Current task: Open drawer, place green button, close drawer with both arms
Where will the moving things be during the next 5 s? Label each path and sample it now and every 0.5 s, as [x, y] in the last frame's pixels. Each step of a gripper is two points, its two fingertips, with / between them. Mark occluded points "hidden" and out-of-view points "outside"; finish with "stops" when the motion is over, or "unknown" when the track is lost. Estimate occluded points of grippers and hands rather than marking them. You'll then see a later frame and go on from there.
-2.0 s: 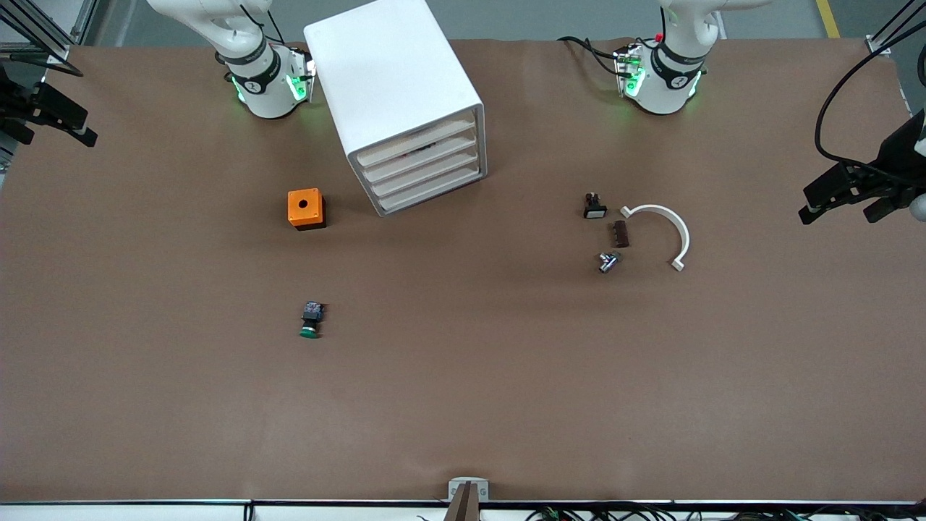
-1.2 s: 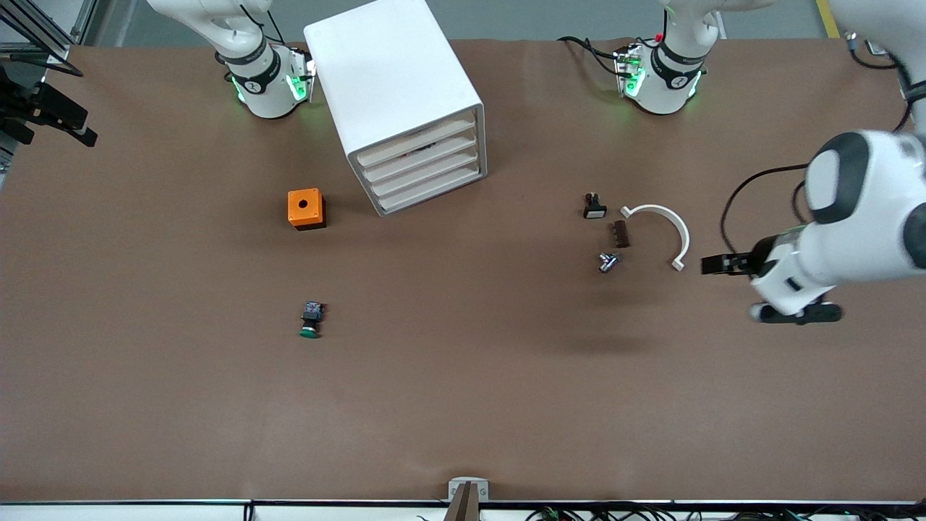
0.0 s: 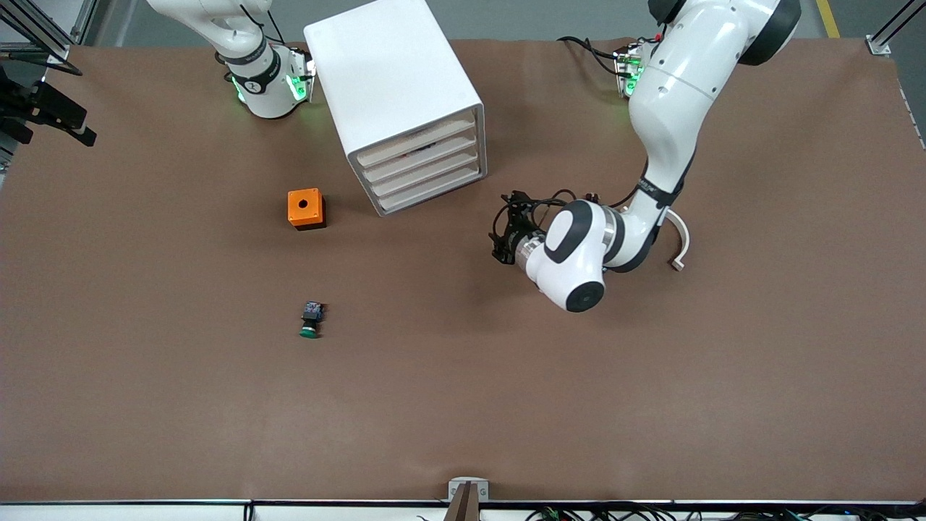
white drawer: [412, 140] [412, 140] [412, 140] [412, 140] [412, 140] [412, 140] [416, 148] [427, 172] [431, 181] [435, 190] [435, 191]
robot's left gripper: [492, 233]/[504, 198] [475, 203]/[479, 173] [467, 199]/[468, 173] [454, 183]/[454, 162] [446, 165]/[445, 153] [445, 160]/[445, 157] [449, 168]/[449, 165] [464, 202]/[464, 199] [470, 216]/[469, 212] [472, 248]/[479, 222] [496, 288]/[514, 254]
robot's right gripper: [33, 139]/[92, 141] [31, 139]/[90, 141] [31, 140]/[91, 142] [48, 158]/[105, 161] [52, 164]/[108, 167] [78, 192]/[130, 194] [84, 206]/[136, 210] [79, 214]/[130, 218] [85, 229]/[136, 233] [125, 260]/[171, 262] [166, 285]/[210, 285]

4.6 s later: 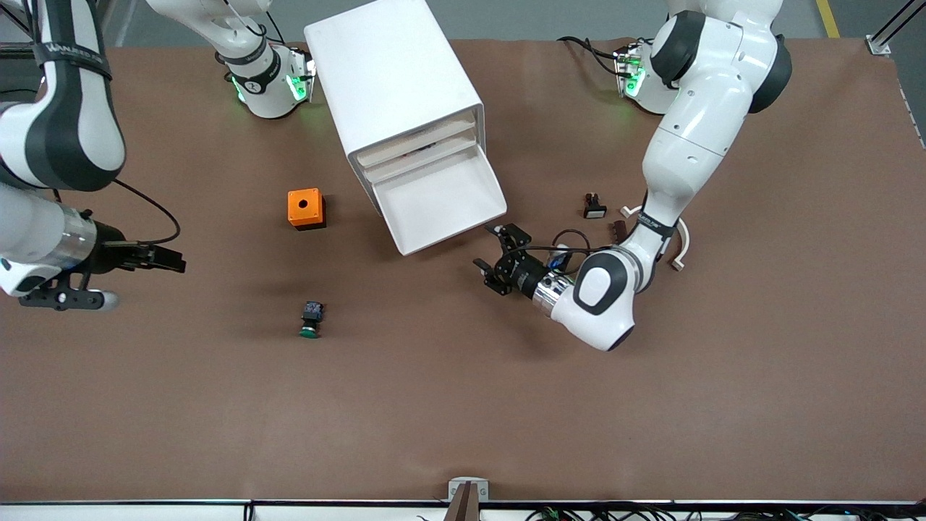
robot's left gripper: [474, 257]/[484, 226] [500, 294]/[519, 260] [515, 326]/[541, 296] [540, 345]/[573, 319] [548, 346]/[582, 322] stops
robot's right gripper: [134, 265]/[180, 266] [173, 288]/[217, 288] [216, 298]/[258, 299] [251, 305]/[291, 308] [279, 305]/[316, 309] [293, 306]/[329, 312] [296, 307]/[332, 314] [295, 307]/[330, 314] [298, 308]/[327, 314] [306, 312]/[321, 315] [301, 309]/[317, 312]

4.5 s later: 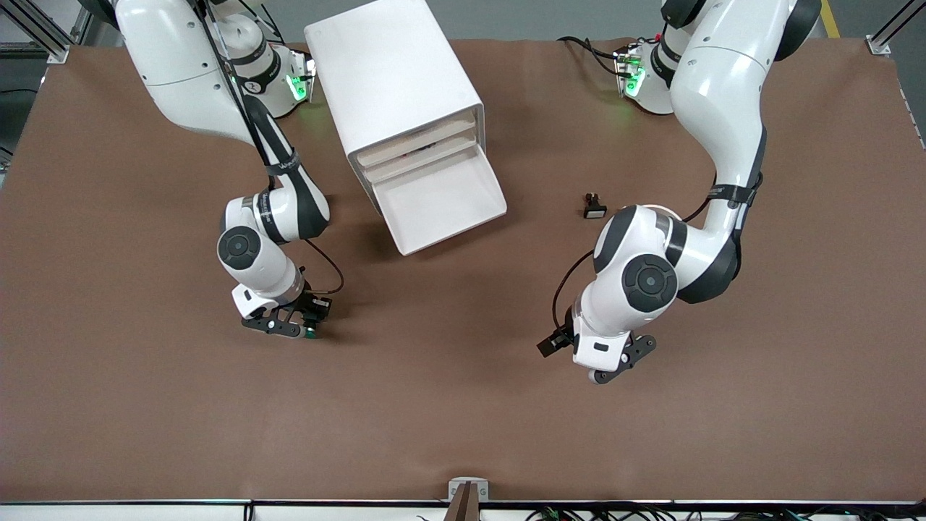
green push button: [314, 318] [313, 305] [313, 291] [319, 275] [370, 241] [398, 220] [423, 213] [434, 213] [435, 214] [443, 217] [450, 219]
robot's right gripper: [306, 312]/[321, 315] [301, 309]/[316, 312] [298, 293]/[314, 300] [316, 260]/[331, 269] [372, 224]/[386, 235] [400, 207]/[412, 220] [427, 199]/[437, 213] [438, 201]/[446, 215] [440, 203]/[449, 217] [449, 205]/[457, 219] [454, 207]/[462, 221]

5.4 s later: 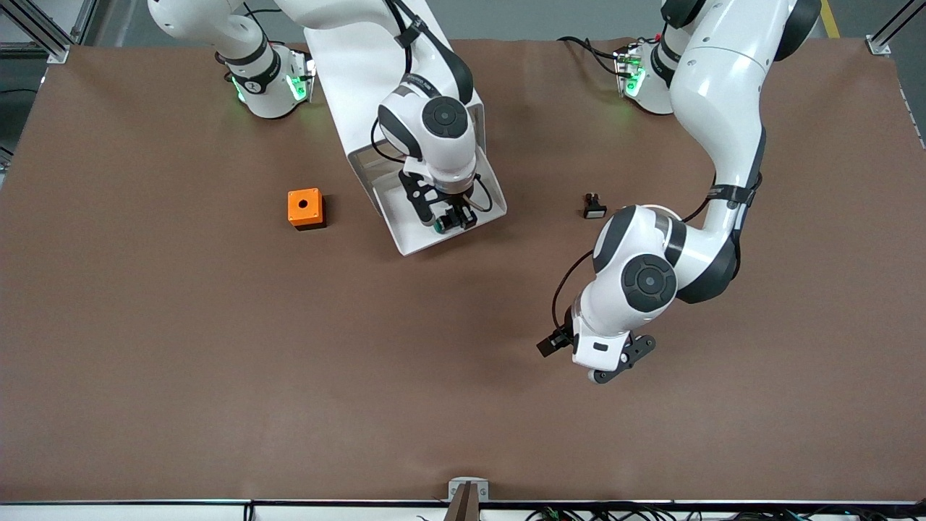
green push button: [450, 219] [450, 219] [450, 219] [450, 219] [450, 219] [450, 219] hidden hidden hidden hidden [424, 169]
white drawer: [435, 191] [435, 191] [435, 191] [435, 191] [435, 191] [435, 189] [427, 174] [415, 147] stops
robot's left gripper: [547, 347]/[582, 324] [547, 347]/[582, 324] [540, 343]/[575, 321] [518, 328]/[553, 307] [479, 292]/[514, 273] [448, 255]/[483, 239] [429, 230]/[464, 216] [411, 205]/[445, 190] [407, 196]/[438, 178] [405, 199]/[437, 181] [416, 226]/[451, 203]
robot's right gripper: [453, 203]/[464, 223] [449, 196]/[467, 227] [443, 200]/[463, 232] [410, 209]/[435, 241] [339, 218]/[374, 248] [244, 231]/[288, 252] [180, 232]/[227, 247] [127, 231]/[177, 240] [100, 228]/[151, 231] [80, 226]/[133, 228] [76, 228]/[130, 228]

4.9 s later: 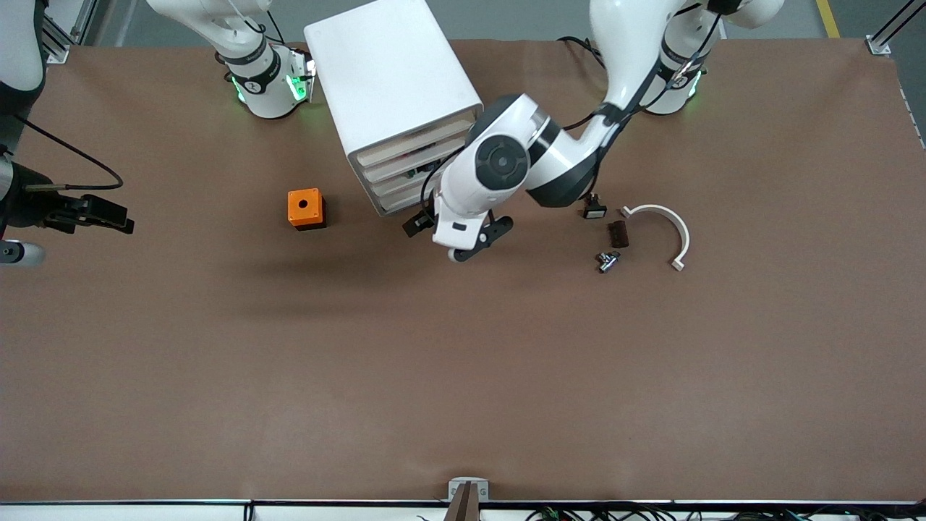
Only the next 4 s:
robot's left gripper: [413, 227]/[448, 205] [476, 197]/[519, 175] [621, 160]/[670, 148] [743, 160]/[796, 156] [777, 187]/[830, 181] [783, 214]/[836, 209] [774, 225]/[828, 220] [783, 210]/[838, 205] [797, 198]/[855, 192]
robot's right gripper: [76, 228]/[130, 228] [75, 228]/[129, 228] [68, 227]/[121, 228] [66, 227]/[120, 228] [61, 228]/[116, 229] [62, 229]/[116, 230] [72, 230]/[126, 230] [54, 215]/[109, 216] [49, 193]/[105, 194]

